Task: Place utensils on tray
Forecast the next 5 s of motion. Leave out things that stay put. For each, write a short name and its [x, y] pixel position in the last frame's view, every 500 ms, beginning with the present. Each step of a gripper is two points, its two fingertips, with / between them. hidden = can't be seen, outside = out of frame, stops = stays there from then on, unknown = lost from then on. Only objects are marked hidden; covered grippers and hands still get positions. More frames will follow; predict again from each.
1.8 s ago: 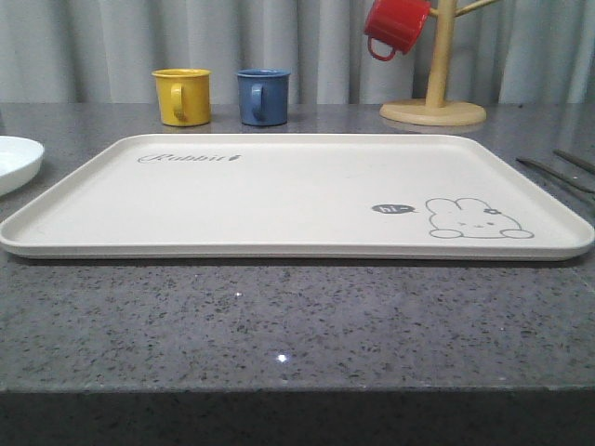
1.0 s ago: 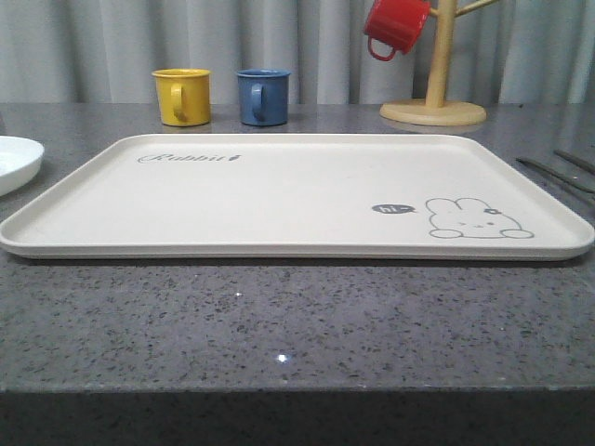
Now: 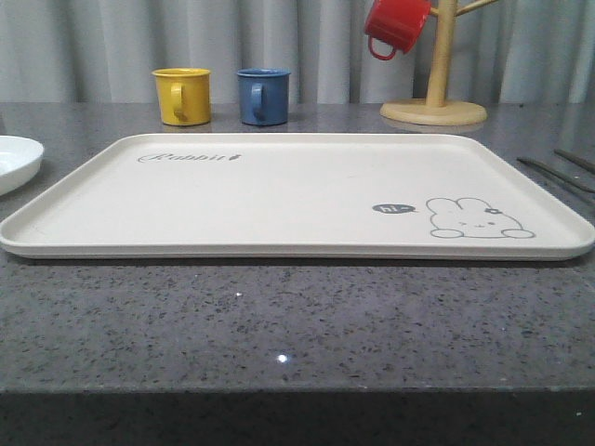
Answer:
white plate: [18, 164] [18, 164] [18, 164] [18, 164] [18, 164] [18, 164] [16, 163] [49, 113] [159, 114] [213, 167] [205, 190]
robot's left gripper: outside outside outside outside outside outside outside outside [87, 75]/[88, 75] [144, 144]/[145, 143] [107, 112]/[133, 106]

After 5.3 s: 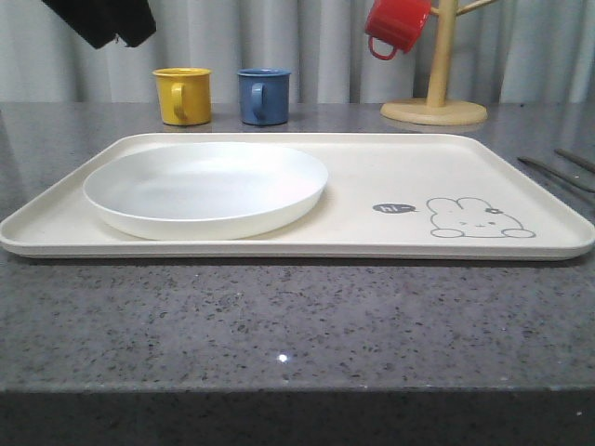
metal fork: [560, 176] [560, 176] [560, 176] [560, 176] [560, 176] [560, 176] [560, 176] [558, 165] [519, 160] [422, 189] [401, 199]
robot's left gripper: [105, 24]/[134, 25] outside outside outside stops
robot's right gripper: outside outside outside outside outside outside [573, 185]/outside outside [532, 142]/[541, 142] [408, 175]/[416, 176] [377, 168]/[410, 176]

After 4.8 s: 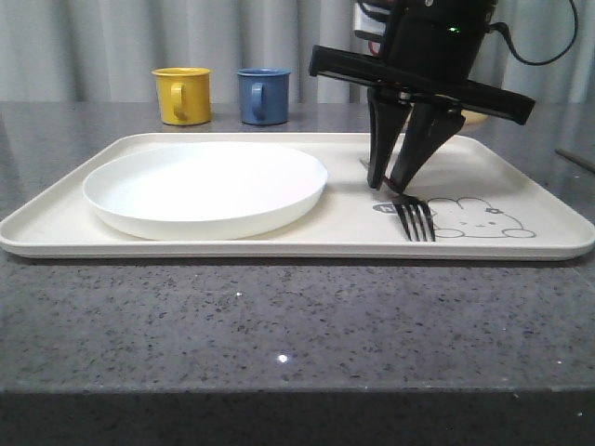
pair of metal chopsticks: [577, 161] [577, 161] [577, 161] [577, 161] [576, 159] [539, 130] [459, 164] [449, 197] stops
robot's right gripper: [385, 176]/[407, 181] [456, 92]/[492, 91] outside outside outside [569, 123]/[587, 125] [469, 160]/[487, 165] [457, 173]/[487, 182] outside outside outside

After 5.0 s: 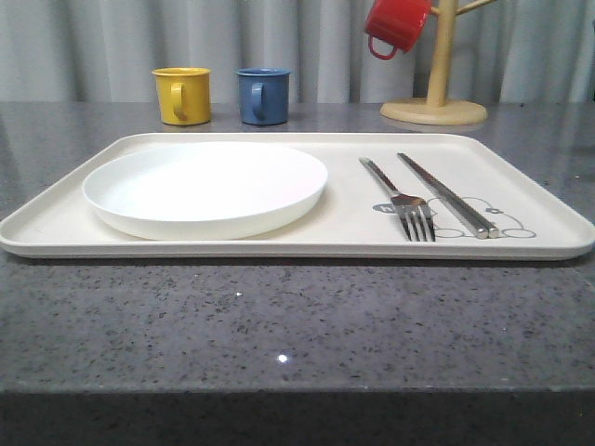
metal spoon: hidden hidden [577, 78] [542, 129] [507, 180] [500, 190] stops
robot's right gripper: outside outside outside [511, 136]/[519, 138] [484, 172]/[506, 176] [500, 51]/[530, 53] outside outside outside outside outside

